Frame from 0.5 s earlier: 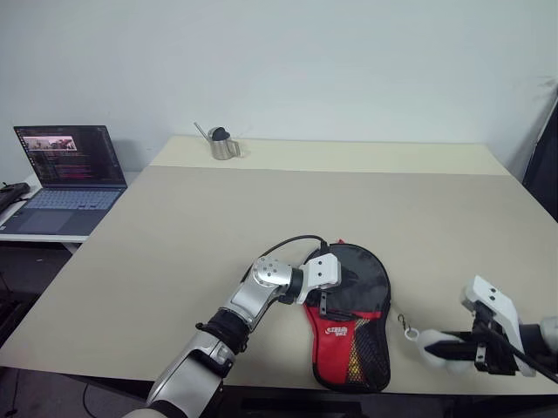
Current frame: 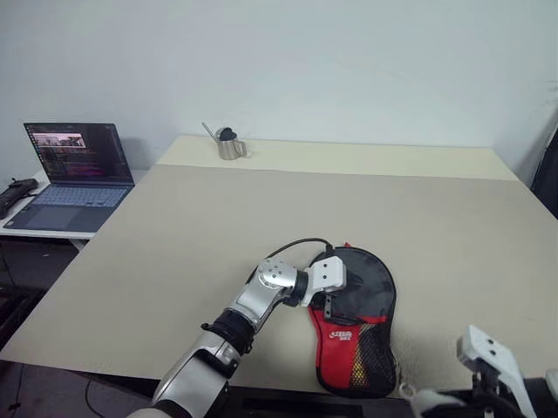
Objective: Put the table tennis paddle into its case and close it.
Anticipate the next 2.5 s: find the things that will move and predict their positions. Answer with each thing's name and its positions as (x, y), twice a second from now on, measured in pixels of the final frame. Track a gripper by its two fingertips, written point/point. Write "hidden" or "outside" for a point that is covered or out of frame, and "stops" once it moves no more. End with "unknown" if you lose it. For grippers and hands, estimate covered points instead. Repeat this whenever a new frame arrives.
white plush zipper charm: (437, 409) (413, 411) (390, 413) (378, 413) stops
left gripper: (365, 322)/(363, 283) (368, 323)/(365, 284) (370, 324)/(368, 285) (363, 319)/(359, 281) (344, 306)/(334, 268) (323, 285)/(309, 248)
right gripper: (421, 415)/(427, 395) (409, 413)/(415, 397) (397, 412)/(403, 398) (391, 389)/(402, 359) (388, 316)/(401, 291) (391, 264)/(406, 243)

